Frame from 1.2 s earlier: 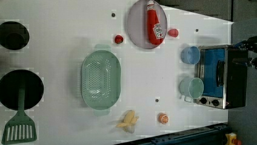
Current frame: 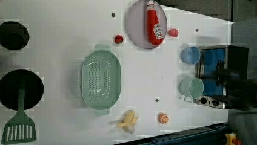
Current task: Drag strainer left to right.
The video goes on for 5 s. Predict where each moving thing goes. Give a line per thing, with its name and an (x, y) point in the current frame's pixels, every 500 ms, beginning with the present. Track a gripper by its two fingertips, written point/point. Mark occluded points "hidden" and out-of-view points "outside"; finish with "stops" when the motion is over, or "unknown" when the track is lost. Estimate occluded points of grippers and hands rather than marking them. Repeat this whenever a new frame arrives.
green oval strainer: (101, 80) (101, 80) (101, 80) (101, 80) (104, 81) (110, 77) (119, 77) (132, 78) (145, 79) (156, 78) (168, 77)
black robot gripper: (201, 77)/(210, 97) (146, 80)/(156, 101) (110, 79)/(118, 100) (102, 72)/(106, 92) (106, 70)/(109, 89) (113, 66)/(115, 85) (122, 65)/(124, 84) (134, 68)/(135, 86) (145, 71)/(146, 88) (155, 71)/(156, 88) (165, 71)/(166, 87)

